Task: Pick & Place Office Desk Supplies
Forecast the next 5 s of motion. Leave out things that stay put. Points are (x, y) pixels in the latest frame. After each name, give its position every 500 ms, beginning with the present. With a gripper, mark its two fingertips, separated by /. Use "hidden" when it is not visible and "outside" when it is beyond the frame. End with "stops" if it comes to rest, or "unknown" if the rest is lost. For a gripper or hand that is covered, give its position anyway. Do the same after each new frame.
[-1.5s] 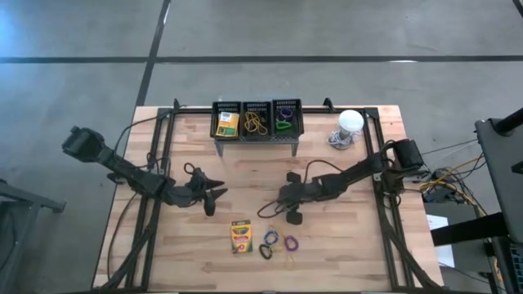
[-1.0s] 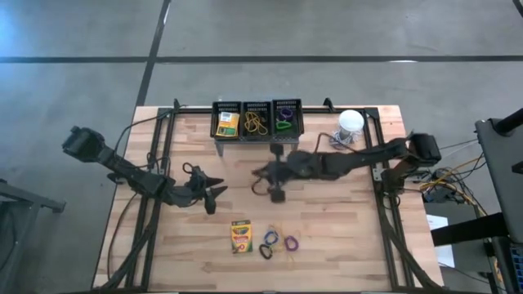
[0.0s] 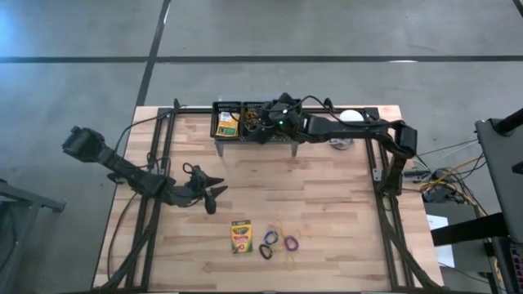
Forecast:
purple hair tie: (291, 243) (291, 243) (291, 243) (291, 243) (291, 243) (293, 240) (291, 181) (289, 122) (283, 115) (282, 119) (282, 122)
robot's left gripper: (224, 180)/(228, 187) (224, 180)/(228, 187) (226, 178)/(230, 185) (225, 177)/(229, 183) (226, 178)/(229, 185) (226, 178)/(229, 185) (224, 174)/(228, 180) (219, 163)/(224, 169) (219, 163)/(225, 169) (225, 173)/(230, 180) (239, 197)/(241, 205)
robot's right gripper: (258, 112)/(260, 109) (274, 149)/(277, 139) (290, 214)/(288, 206) (292, 243)/(288, 232) (290, 243)/(288, 235) (289, 237)/(289, 236) (287, 171)/(287, 170) (291, 107)/(292, 106) (285, 113)/(289, 107) (286, 155)/(288, 145) (290, 203)/(289, 195)

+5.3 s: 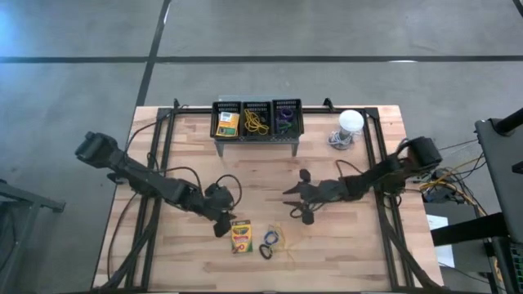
robot's left gripper: (233, 209)/(236, 217) (227, 222)/(229, 229) (218, 236)/(219, 238) (221, 246)/(221, 246) (226, 243)/(226, 244) (232, 237)/(232, 237) (233, 236)/(233, 236) (235, 231)/(235, 231) (237, 227)/(237, 227) stops
robot's right gripper: (283, 202)/(283, 194) (264, 210)/(264, 203) (262, 216)/(260, 206) (271, 237)/(267, 226) (261, 244)/(258, 233) (254, 241)/(253, 230) (250, 239)/(249, 227) (246, 236)/(245, 224) (246, 237)/(244, 225) (251, 243)/(245, 227) (256, 227)/(254, 210)

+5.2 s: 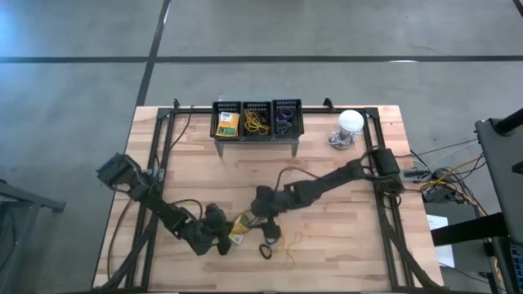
yellow crayon box: (244, 227) (242, 228) (244, 227) (252, 222) (262, 216) (266, 224) (264, 227) (260, 227) (259, 225) (254, 209) (250, 206)
robot's left gripper: (238, 226)/(238, 226) (239, 227)/(239, 227) (240, 227)/(240, 228) (237, 225)/(237, 225) (245, 217)/(246, 221) (256, 203)/(256, 215) (254, 215)/(252, 225) (259, 227)/(256, 234) (258, 228)/(257, 229) (248, 205)/(248, 207) (253, 204)/(253, 207)
robot's right gripper: (254, 227)/(252, 212) (251, 223)/(248, 213) (247, 230)/(244, 221) (252, 225)/(252, 224) (269, 214)/(269, 213) (272, 222)/(272, 221) (266, 227)/(266, 227) (264, 226)/(263, 226) (264, 226)/(262, 224) (276, 227)/(276, 215) (265, 214)/(266, 201)

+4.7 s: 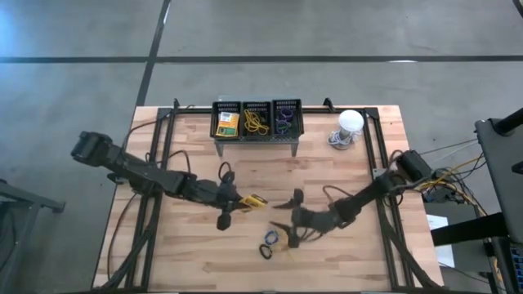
yellow crayon box: (253, 203) (248, 208) (243, 213) (235, 224) (233, 226) (235, 229) (233, 228) stops
robot's left gripper: (249, 204)/(249, 206) (253, 204)/(253, 207) (244, 200)/(243, 210) (221, 209)/(220, 220) (220, 223)/(220, 228) (226, 226)/(226, 228) (226, 230)/(226, 232) (218, 222)/(218, 223) (219, 220)/(219, 220) (222, 221)/(222, 222) (223, 222)/(223, 222)
robot's right gripper: (270, 223)/(272, 209) (260, 215)/(261, 202) (258, 206)/(258, 205) (256, 220)/(255, 217) (246, 240)/(240, 228) (241, 230)/(234, 219) (240, 231)/(235, 223) (243, 238)/(236, 228) (243, 232)/(234, 222) (238, 228)/(230, 219) (235, 228)/(229, 218)

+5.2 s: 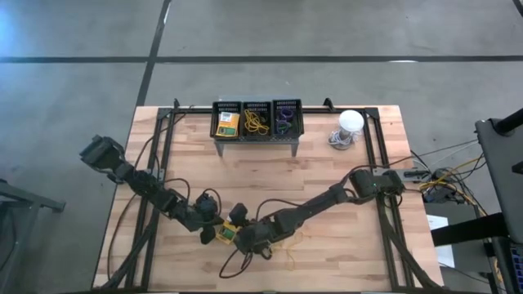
robot's left gripper: (224, 223)/(224, 223) (227, 225)/(227, 225) (229, 226)/(229, 226) (229, 227)/(229, 227) (232, 228)/(232, 229) (222, 241)/(222, 241) (225, 235)/(223, 245) (228, 228)/(228, 234) (234, 228)/(234, 228) (230, 198)/(230, 198) (222, 126)/(222, 126)
robot's right gripper: (235, 227)/(229, 218) (234, 230)/(229, 220) (238, 233)/(232, 224) (235, 231)/(230, 221) (239, 228)/(234, 217) (241, 234)/(237, 221) (251, 224)/(250, 212) (264, 215)/(266, 203) (267, 222)/(268, 209) (275, 218)/(277, 206) (279, 206)/(283, 195)

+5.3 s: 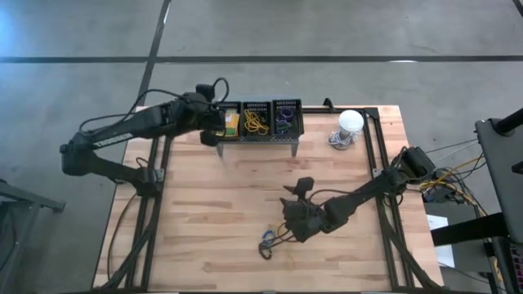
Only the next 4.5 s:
yellow rubber band: (292, 247) (292, 247) (292, 247) (292, 247) (292, 247) (293, 242) (285, 204) (270, 153) (256, 116) (254, 119)
robot's left gripper: (225, 110)/(225, 110) (228, 117)/(228, 119) (227, 113)/(228, 124) (242, 181)/(240, 189) (236, 197)/(236, 205) stops
robot's right gripper: (281, 198)/(284, 187) (291, 182)/(296, 171) (287, 190)/(291, 178) (294, 235)/(287, 224) (294, 251)/(288, 242) (294, 240)/(294, 240) (280, 203)/(280, 203) (260, 126)/(260, 126) (255, 105)/(255, 105) (261, 115)/(262, 110)

